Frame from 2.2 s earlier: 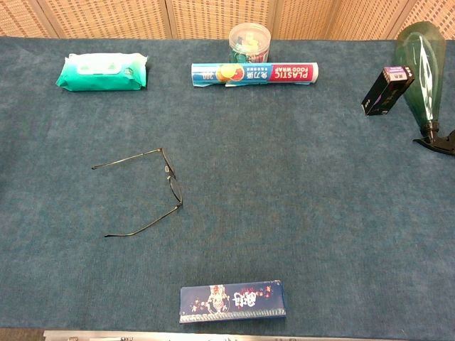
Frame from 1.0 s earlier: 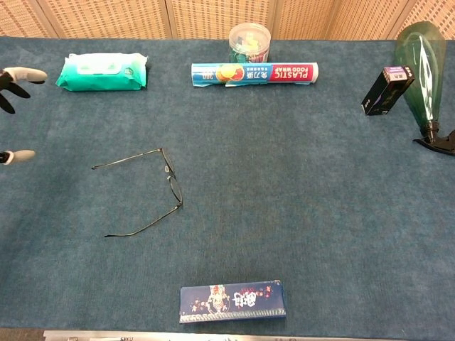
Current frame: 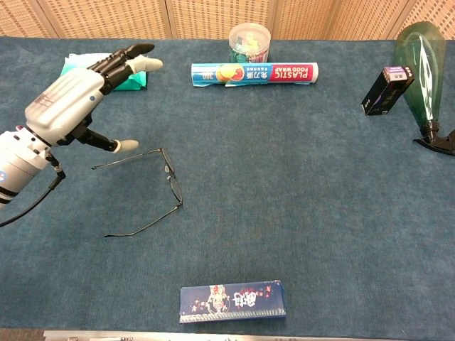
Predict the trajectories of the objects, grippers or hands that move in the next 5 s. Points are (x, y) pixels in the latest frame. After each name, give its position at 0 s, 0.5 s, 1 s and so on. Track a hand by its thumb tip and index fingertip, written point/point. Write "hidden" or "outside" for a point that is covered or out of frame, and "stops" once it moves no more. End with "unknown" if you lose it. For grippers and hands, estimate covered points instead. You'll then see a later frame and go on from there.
thin metal-framed eyeglasses: (148, 189) (148, 189) (148, 189) (148, 189) (148, 189) (146, 188) (142, 176) (137, 155) (136, 143) stops
white five-fingered robot hand: (136, 144)/(161, 65) (160, 158)/(191, 83) (176, 168)/(210, 96) (184, 186)/(221, 117) (186, 192)/(223, 125) (181, 191)/(214, 126) (166, 186)/(196, 128) (140, 176)/(166, 119) (117, 166)/(138, 100) (115, 160)/(134, 89) (130, 167)/(151, 94)

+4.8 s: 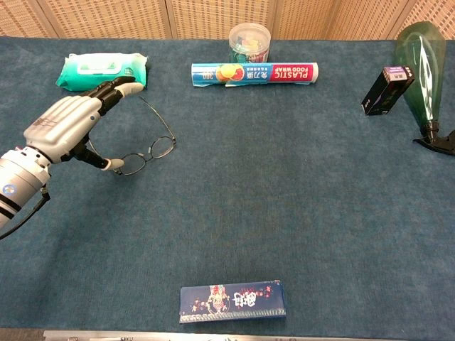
thin metal-framed eyeglasses: (136, 143) (136, 143) (136, 142) (136, 142) (133, 137) (132, 136) (132, 136) (132, 136) (131, 137) (125, 148) (124, 151)
white five-fingered robot hand: (122, 163)/(142, 87) (136, 171)/(158, 100) (138, 172)/(159, 104) (132, 167)/(152, 101) (117, 159)/(134, 94) (105, 146)/(122, 116) (98, 145)/(121, 135) (95, 148)/(119, 140) (93, 152)/(118, 146) (93, 166)/(119, 160) (93, 169)/(121, 163)

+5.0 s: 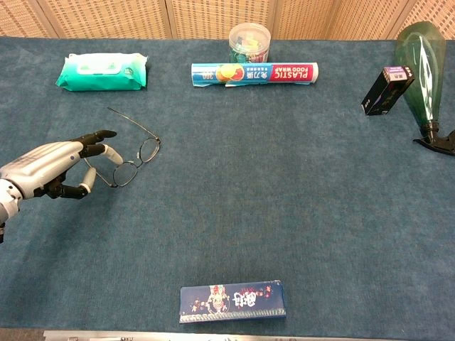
thin metal-framed eyeglasses: (124, 151) (124, 151) (122, 143) (126, 132) (127, 130) (127, 130) (127, 130) (124, 131) (108, 147) (105, 155) (105, 156)
white five-fingered robot hand: (93, 169)/(121, 163) (97, 180)/(124, 179) (89, 178)/(116, 171) (77, 162)/(102, 151) (68, 146)/(94, 137) (69, 142)/(96, 127) (73, 149)/(99, 126) (72, 158)/(98, 133) (65, 176)/(92, 149) (63, 183)/(92, 154) (45, 180)/(74, 153)

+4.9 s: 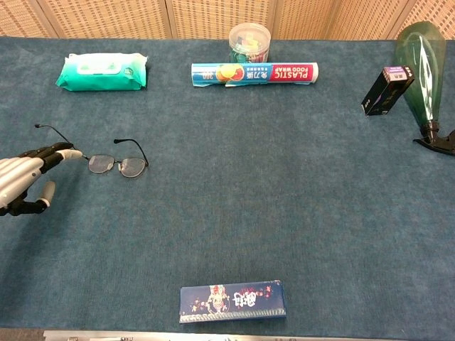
thin metal-framed eyeglasses: (105, 156) (105, 157) (105, 157) (105, 157) (105, 158) (113, 158) (116, 164) stops
white five-fingered robot hand: (52, 183)/(81, 154) (16, 168)/(44, 146) (15, 139)/(18, 87) (33, 124)/(29, 68) (56, 123)/(50, 65) (80, 129)/(77, 72) (104, 146)/(106, 91) (126, 157)/(132, 104) (138, 162)/(146, 111) (134, 163)/(143, 112) (82, 137)/(79, 75)

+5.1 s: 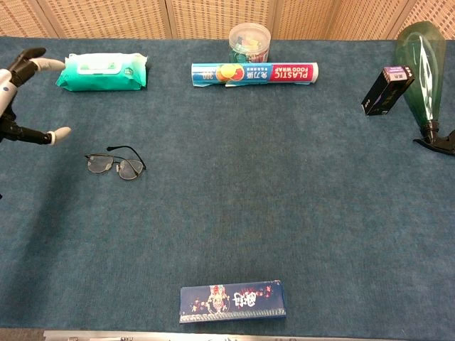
white five-fingered robot hand: (69, 130)/(64, 66) (85, 126)/(83, 51) (132, 141)/(143, 66) (138, 143)/(148, 78) (127, 145)/(132, 84) (122, 150)/(127, 92) (129, 153)/(137, 90) (126, 148)/(131, 88) (116, 147)/(118, 93) (112, 154)/(113, 104) (112, 152)/(112, 102)

